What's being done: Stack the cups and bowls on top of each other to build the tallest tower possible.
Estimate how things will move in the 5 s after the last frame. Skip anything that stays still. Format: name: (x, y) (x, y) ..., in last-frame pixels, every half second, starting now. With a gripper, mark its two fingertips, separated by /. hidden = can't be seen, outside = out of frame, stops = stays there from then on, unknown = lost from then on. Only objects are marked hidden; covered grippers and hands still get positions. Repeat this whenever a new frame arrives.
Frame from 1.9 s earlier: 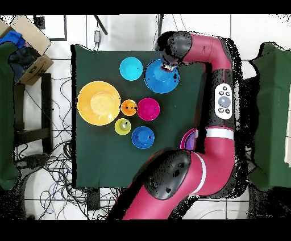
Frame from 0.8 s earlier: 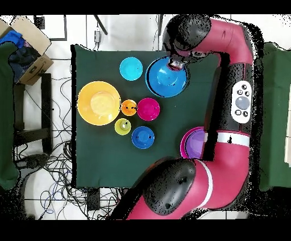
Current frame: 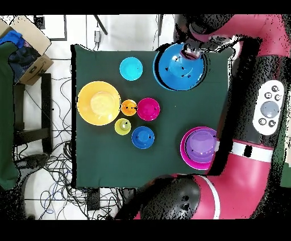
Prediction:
large blue bowl: (179, 67) (189, 69) (216, 83) (241, 105) (249, 128) (239, 139) (219, 141) (205, 144) (200, 147) (200, 147) (194, 147)
gripper: (191, 52)/(191, 52) (202, 54)/(202, 54) (231, 69)/(231, 69) (255, 93)/(255, 93) (259, 118)/(259, 118) (246, 126)/(246, 126) (224, 125)/(224, 125) (210, 126)/(210, 126) (205, 130)/(205, 130) (206, 129)/(206, 129) (198, 130)/(198, 130)

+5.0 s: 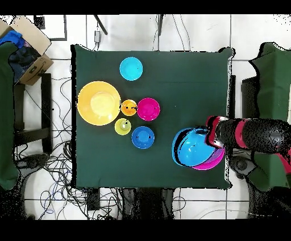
large blue bowl: (194, 147) (188, 146) (198, 139) (206, 126) (210, 128) (212, 130) (212, 130) (209, 131) (203, 131) (203, 132) (206, 135)
gripper: (199, 130)/(199, 130) (191, 130)/(191, 130) (200, 124)/(200, 124) (212, 111)/(212, 111) (216, 112)/(216, 112) (217, 114)/(217, 114) (217, 115)/(217, 115) (214, 116)/(214, 116) (208, 116)/(208, 116) (207, 118)/(207, 118) (210, 121)/(210, 121)

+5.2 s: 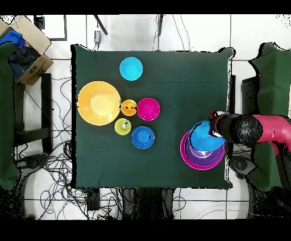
large blue bowl: (207, 136) (207, 138) (208, 141) (209, 143) (209, 144) (207, 146) (206, 145) stops
gripper: (210, 122)/(210, 122) (210, 124)/(210, 124) (211, 128)/(211, 128) (212, 129)/(212, 129) (212, 130)/(212, 130) (211, 132)/(211, 132) (210, 134)/(211, 131) (209, 137)/(212, 128) (209, 137)/(212, 128) (203, 135)/(205, 126) (204, 137)/(206, 128)

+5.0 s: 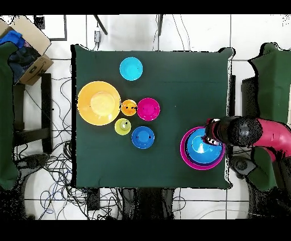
gripper: (203, 137)/(206, 128) (204, 130)/(206, 120) (203, 118)/(206, 107) (203, 116)/(207, 105) (193, 126)/(198, 116) (160, 129)/(165, 119) (153, 127)/(158, 119) (157, 132)/(162, 124) (156, 135)/(161, 128) (154, 137)/(159, 129) (154, 139)/(159, 132)

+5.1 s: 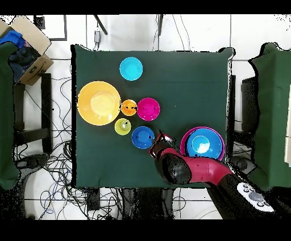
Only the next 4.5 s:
small dark blue cup: (143, 137) (143, 137) (143, 137) (143, 137) (143, 144) (143, 150) (144, 151) (145, 151) (147, 149) (150, 145)
gripper: (154, 140)/(159, 133) (154, 144)/(158, 137) (151, 144)/(156, 138) (143, 147)/(149, 141) (132, 157)/(136, 151) (131, 157)/(135, 151) (132, 157)/(136, 151) (136, 156)/(140, 150) (138, 153)/(142, 148) (142, 148)/(146, 143)

